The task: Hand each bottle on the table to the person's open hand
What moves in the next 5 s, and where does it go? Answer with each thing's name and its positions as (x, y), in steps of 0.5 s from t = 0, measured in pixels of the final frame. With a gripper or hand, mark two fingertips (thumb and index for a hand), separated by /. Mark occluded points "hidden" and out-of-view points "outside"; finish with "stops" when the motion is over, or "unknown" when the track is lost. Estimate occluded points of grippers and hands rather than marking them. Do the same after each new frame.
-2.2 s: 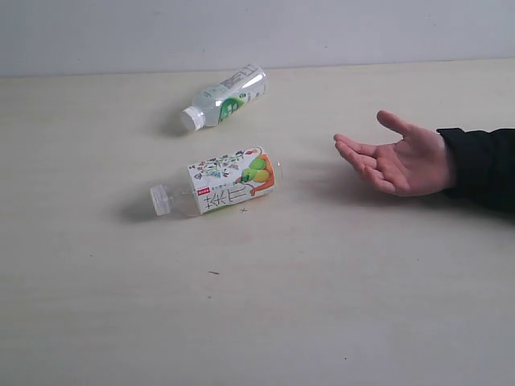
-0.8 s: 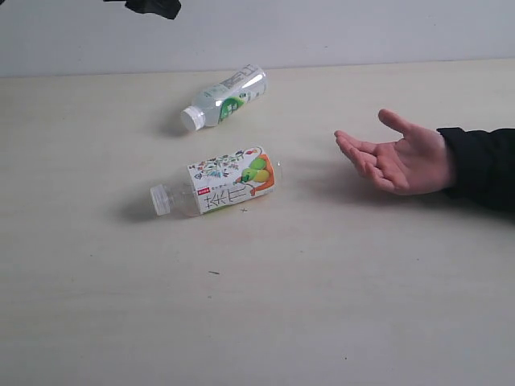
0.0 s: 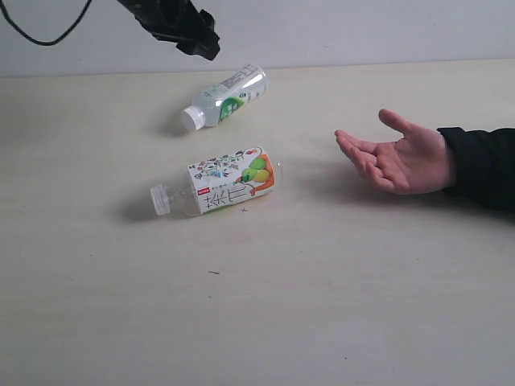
clear bottle with green label: (226, 97) (226, 97) (226, 97) (226, 97) (225, 97) (224, 88) (226, 73) (239, 68) (262, 66) (274, 68) (363, 72)
robot's left gripper: (187, 35)/(217, 55) (201, 59)/(232, 80) (205, 73)/(237, 94) (206, 86)/(238, 106) (207, 92)/(235, 110) (207, 92)/(234, 109) (206, 71)/(235, 88) (219, 64)/(251, 78) (238, 66)/(276, 80) (248, 69)/(297, 81) (327, 80)/(397, 82)

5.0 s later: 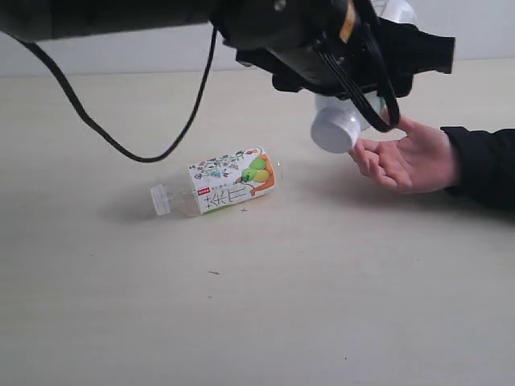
clear bottle with green label: (363, 72) (418, 92) (410, 123) (429, 113) hidden hidden hidden hidden (412, 170) (414, 170) (417, 170)
person's hand: (384, 113)/(340, 130) (385, 115)/(340, 134) (386, 117)/(342, 136) (388, 119)/(343, 138) (393, 122)/(344, 140) (402, 125)/(344, 143) (411, 127)/(344, 146) (417, 130)/(344, 147) (416, 129)/(344, 146) (414, 129)/(346, 146) (414, 129)/(350, 147)
robot's left gripper: (327, 80)/(397, 82) (378, 106)/(447, 94) (374, 141)/(432, 124) (389, 120)/(450, 96) (400, 156)/(457, 137) (390, 173)/(442, 151) (394, 184)/(445, 163) (394, 185)/(448, 162) (392, 188)/(471, 156) (396, 177)/(479, 146) (391, 154)/(478, 124)

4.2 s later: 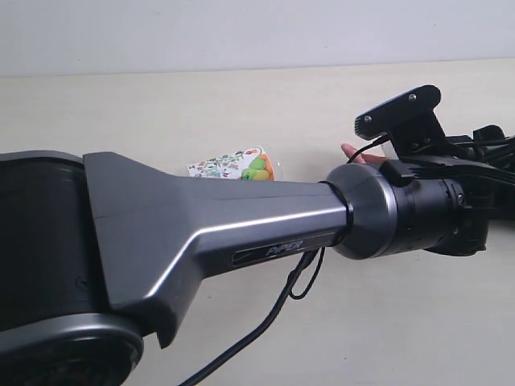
clear bottle with green label: (412, 170) (415, 170) (418, 170) (432, 158) (491, 93) hidden hidden hidden hidden hidden hidden
person's hand: (414, 129)/(344, 146) (414, 129)/(347, 147) (414, 129)/(351, 148) (428, 116)/(363, 142) (498, 51)/(407, 109) outside outside outside outside outside outside
robot's left gripper: (394, 183)/(475, 153) (401, 164)/(488, 133) (382, 153)/(469, 123) (347, 96)/(441, 77) (323, 25)/(324, 25) outside (194, 31)/(195, 31) (267, 99)/(268, 100) (291, 109)/(292, 109) (227, 101)/(228, 101) (59, 105)/(59, 105)

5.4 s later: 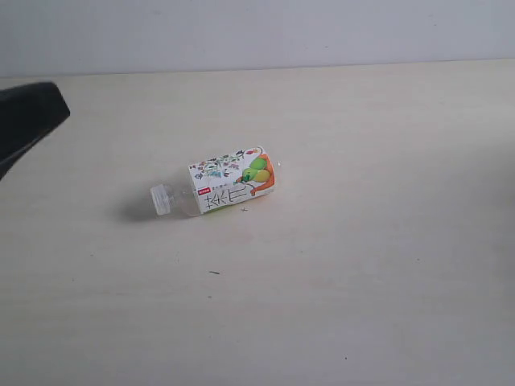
person's hand: outside outside (408, 101)/(351, 141) (403, 100)/(344, 139) (399, 96)/(341, 138) (400, 102)/(340, 154) stops
robot's left gripper: (64, 103)/(65, 104) (62, 112)/(63, 112) (98, 145)/(98, 145) (98, 133)/(99, 134) (96, 78)/(97, 79) (147, 20)/(148, 21) (158, 54)/(159, 54) (163, 88)/(163, 89) (190, 97)/(190, 97) (226, 84)/(227, 84) (212, 137)/(213, 138)

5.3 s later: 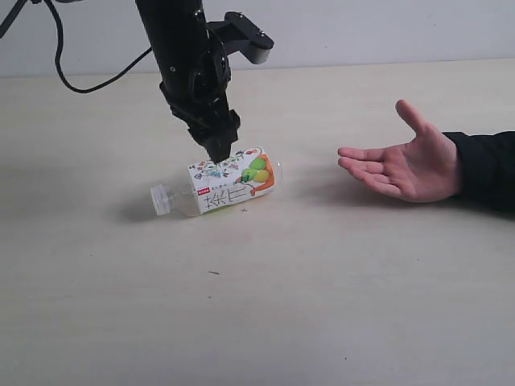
clear bottle with fruit label: (220, 183) (220, 183) (226, 171) (232, 158) (238, 146) (323, 118) (405, 90) (445, 101) (429, 119) (421, 152) (423, 165)
person's hand: (399, 103)/(340, 150) (399, 103)/(340, 150) (399, 103)/(340, 149) (399, 104)/(340, 149) (398, 105)/(340, 149) (398, 105)/(340, 149) (399, 106)/(341, 147) (408, 108)/(346, 148) (420, 115)/(355, 157) (435, 128)/(371, 164) (442, 134)/(377, 168)
robot's left gripper: (202, 126)/(223, 158) (204, 144)/(220, 181) (211, 156)/(222, 193) (205, 175)/(216, 205) (223, 141)/(249, 168) (306, 118)/(337, 153) (380, 92)/(435, 93) (424, 123)/(480, 103) (407, 145)/(452, 119) (403, 180)/(447, 157) (405, 186)/(450, 164)

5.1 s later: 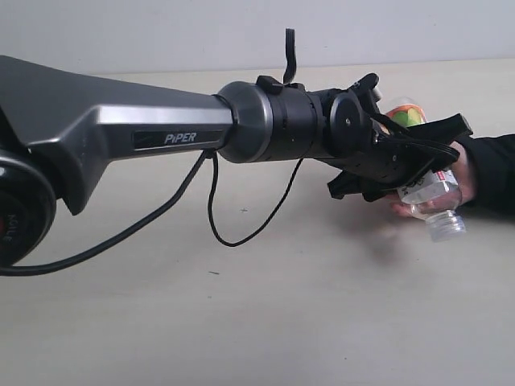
clear bottle with fruit label: (424, 166) (422, 166) (419, 164) (411, 162) (414, 159) (418, 146) hidden hidden hidden hidden hidden
person's hand: (443, 135)/(378, 169) (427, 125)/(376, 169) (414, 114)/(373, 168) (413, 105)/(365, 166) (422, 114)/(361, 169) (426, 105)/(365, 152) outside outside outside outside outside
robot's left gripper: (405, 186)/(450, 165) (401, 188)/(454, 163) (401, 187)/(456, 163) (385, 188)/(439, 165) (379, 188)/(444, 162) (390, 147)/(464, 125) (367, 106)/(369, 105) (307, 91)/(309, 91) (291, 163)/(293, 164) (283, 183)/(285, 184) outside

